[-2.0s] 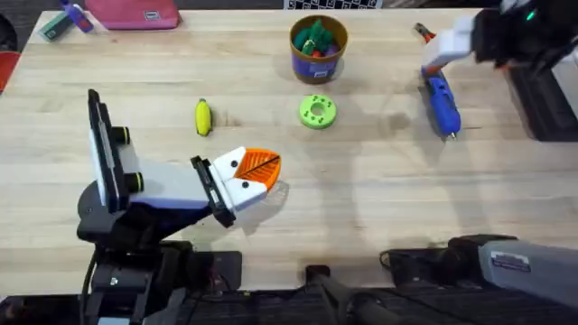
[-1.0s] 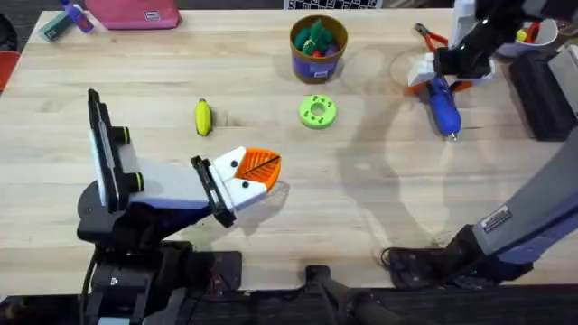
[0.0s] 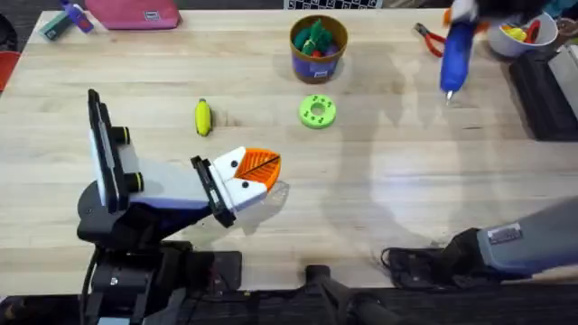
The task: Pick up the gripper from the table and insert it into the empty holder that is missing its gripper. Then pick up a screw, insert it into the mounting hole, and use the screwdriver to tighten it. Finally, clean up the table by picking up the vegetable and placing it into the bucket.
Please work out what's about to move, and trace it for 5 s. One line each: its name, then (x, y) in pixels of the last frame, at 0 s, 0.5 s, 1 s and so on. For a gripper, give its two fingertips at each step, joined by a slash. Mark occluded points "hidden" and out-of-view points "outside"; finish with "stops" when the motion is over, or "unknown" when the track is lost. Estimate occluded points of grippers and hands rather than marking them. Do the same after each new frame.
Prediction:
blue electric screwdriver: (460, 42) (447, 3) (378, 2) (322, 17) (265, 31) (213, 46) (183, 60) (182, 66) (181, 70) (182, 73) (183, 75)
right gripper: (447, 23)/(477, 28) outside outside outside outside (180, 25)/(191, 5) (146, 48)/(173, 18) (151, 64)/(172, 31) (155, 78)/(172, 41) (157, 80)/(173, 43) (159, 82)/(174, 45)

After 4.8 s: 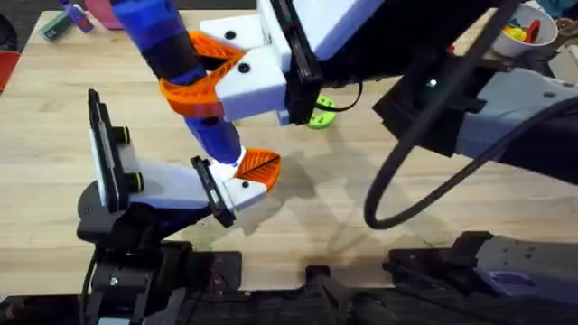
right gripper: (160, 83)/(175, 47) (158, 79)/(173, 43) (160, 82)/(173, 48) (158, 80)/(173, 46) (157, 79)/(173, 43) (161, 84)/(175, 47) (164, 91)/(176, 52) (163, 95)/(174, 55) (161, 99)/(171, 58) (159, 102)/(168, 61) (155, 98)/(164, 57)

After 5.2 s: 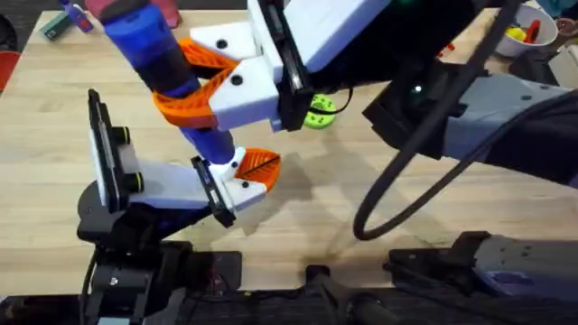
blue electric screwdriver: (173, 80) (234, 52) (345, 58) (408, 88) (406, 107) (402, 108) stops
left gripper: (278, 155)/(280, 159) (278, 155)/(280, 159) (278, 155)/(280, 159) (278, 155)/(280, 159) (276, 152)/(283, 163) (266, 138)/(286, 164) (248, 116)/(283, 149) (222, 104)/(261, 116) (176, 102)/(228, 100) (168, 114)/(220, 110) (185, 120)/(215, 119)
right gripper: (153, 96)/(163, 54) (202, 46)/(222, 16) (313, 50)/(330, 27) (379, 96)/(392, 70) (383, 119)/(390, 96) (394, 112)/(401, 85) (419, 76)/(424, 55) (417, 92)/(419, 76) (409, 112)/(410, 97) stops

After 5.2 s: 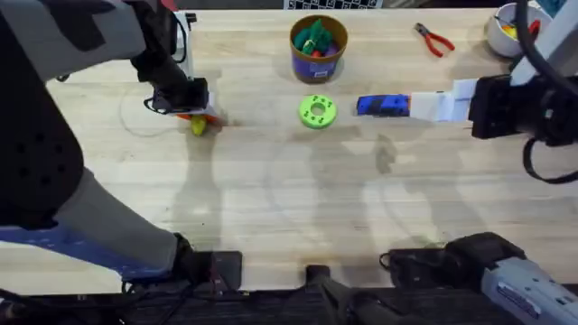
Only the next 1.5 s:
yellow toy corn: (199, 117) (236, 85) (273, 53) (310, 21)
left gripper: (190, 119)/(210, 120) (227, 86)/(247, 87) (264, 53)/(283, 54) (302, 20)/(320, 21)

